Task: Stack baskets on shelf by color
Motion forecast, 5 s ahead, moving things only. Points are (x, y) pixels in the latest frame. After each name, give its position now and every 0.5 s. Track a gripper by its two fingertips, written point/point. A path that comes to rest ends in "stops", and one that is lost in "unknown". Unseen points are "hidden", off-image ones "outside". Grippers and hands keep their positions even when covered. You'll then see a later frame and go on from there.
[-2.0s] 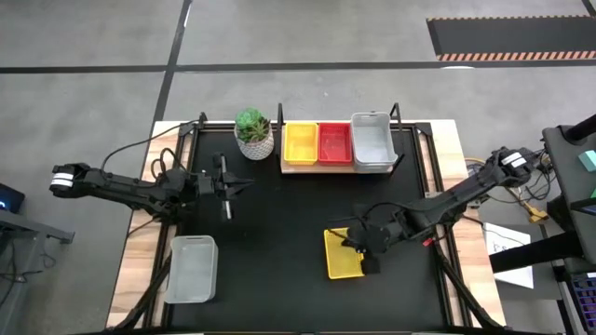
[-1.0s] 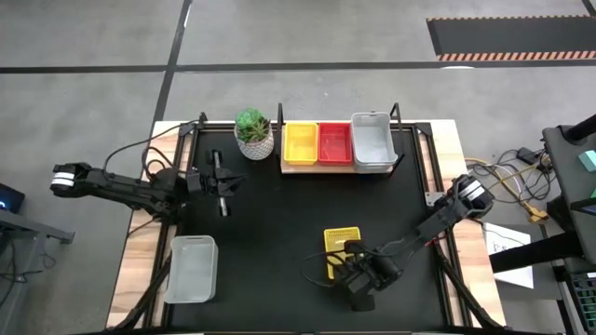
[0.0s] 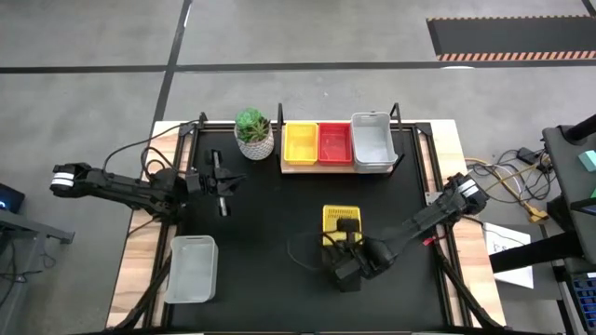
yellow basket: (342, 226) (330, 177) (317, 139) (306, 130) (303, 132) (302, 137) (301, 142) stops
left gripper: (247, 176)/(247, 179) (248, 177)/(248, 180) (248, 174)/(248, 177) (246, 171)/(246, 174) (246, 170)/(246, 172) (246, 169)/(246, 172) (245, 168)/(245, 171) (243, 167)/(243, 169) (251, 171)/(251, 175) (254, 191)/(256, 194) (232, 222)/(240, 221)
right gripper: (339, 244)/(343, 241) (323, 189)/(327, 186) (312, 156)/(315, 153) (300, 150)/(304, 147) (297, 152)/(301, 149) (296, 158)/(300, 152) (293, 170)/(297, 162) (298, 191)/(300, 182) (317, 202)/(318, 196) (325, 201)/(326, 197) (327, 202)/(327, 198)

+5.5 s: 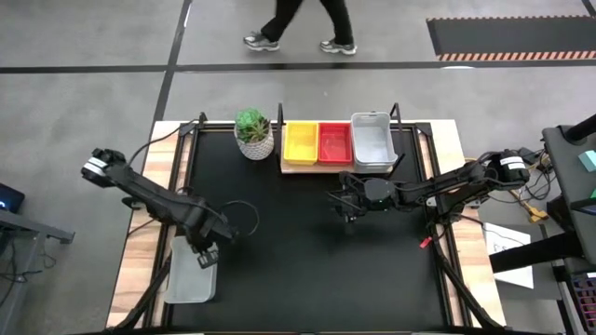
gray basket: (192, 269) (219, 248) (230, 237) (231, 235) (231, 238) (231, 239) (247, 234) (259, 231) stops
left gripper: (210, 253)/(224, 249) (236, 253)/(241, 250) (242, 250)/(245, 249) (241, 250)/(245, 249) (243, 243)/(253, 249) (245, 243)/(251, 246) (260, 242)/(264, 245) (273, 232)/(276, 236) (274, 199)/(274, 202) (269, 181)/(269, 184) (268, 181)/(268, 184)
right gripper: (328, 202)/(328, 198) (327, 202)/(327, 198) (327, 202)/(327, 198) (325, 205)/(326, 194) (323, 207)/(326, 192) (323, 207)/(326, 192) (323, 207)/(326, 192) (318, 210)/(321, 195) (300, 216)/(302, 201) (284, 223)/(290, 213) (284, 227)/(290, 223)

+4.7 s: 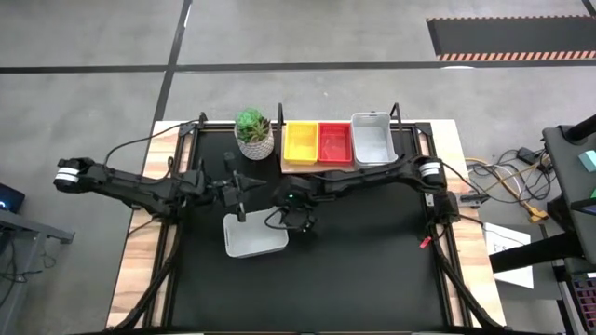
gray basket: (256, 232) (262, 224) (273, 218) (289, 217) (319, 167) (350, 136) (374, 129) stops
right gripper: (280, 226)/(290, 220) (286, 227)/(290, 225) (290, 229)/(293, 227) (303, 222)/(306, 221) (335, 178)/(339, 176) (366, 153)/(369, 151) (388, 146)/(392, 145) stops

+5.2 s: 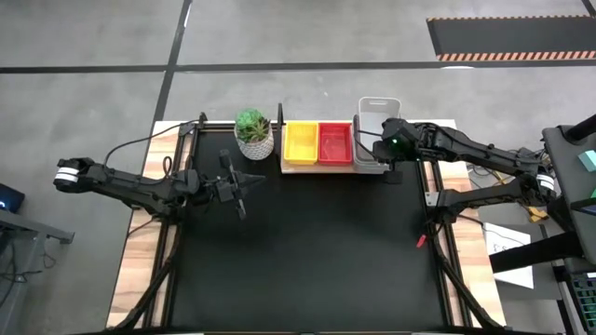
right gripper: (391, 151)/(395, 149) (391, 151)/(395, 149) (389, 147)/(398, 144) (386, 144)/(396, 143) (381, 141)/(392, 142) (372, 139)/(383, 140) (371, 132)/(383, 133) (377, 130)/(387, 131) (389, 134)/(394, 133) (385, 136)/(389, 135) (379, 138)/(383, 138)

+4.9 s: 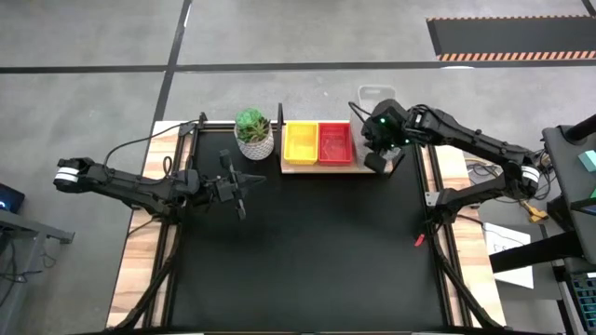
gray basket: (377, 119) (376, 124) (375, 129) (374, 134) stops
left gripper: (266, 177)/(266, 180) (266, 177)/(266, 180) (266, 177)/(266, 180) (266, 178)/(266, 181) (266, 178)/(266, 181) (266, 178)/(266, 181) (266, 178)/(266, 181) (256, 187)/(256, 190) (248, 187)/(248, 190) (240, 184)/(240, 187) (237, 184)/(237, 187)
right gripper: (380, 137)/(384, 137) (375, 141)/(379, 141) (371, 145)/(375, 145) (366, 149)/(371, 149) (359, 147)/(371, 150) (360, 139)/(372, 142) (331, 154)/(339, 151) (308, 185)/(310, 178) (321, 188)/(322, 182) (342, 183)/(342, 181) (362, 181)/(362, 178)

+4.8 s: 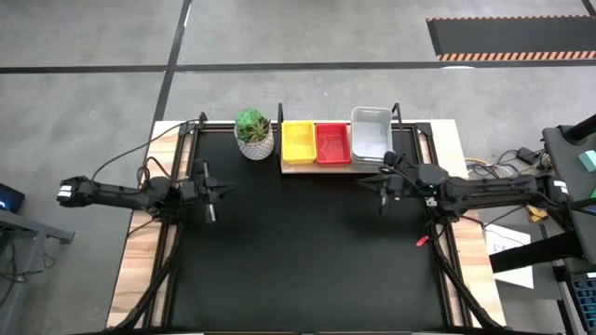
left gripper: (237, 183)/(237, 186) (238, 185)/(238, 188) (269, 179)/(269, 181) (304, 171)/(305, 179) (306, 152)/(310, 164) (304, 155)/(309, 163) (303, 159)/(307, 162) (303, 158)/(306, 164) (302, 156)/(305, 167) (277, 215)/(277, 221) (253, 200)/(253, 203)
right gripper: (357, 182)/(357, 180) (371, 179)/(371, 176) (366, 174)/(366, 171) (368, 172)/(368, 169) (368, 172)/(368, 169) (368, 172)/(368, 169) (368, 172)/(368, 170) (367, 174)/(367, 171) (367, 176)/(367, 173) (369, 179)/(369, 176) (372, 181)/(372, 178)

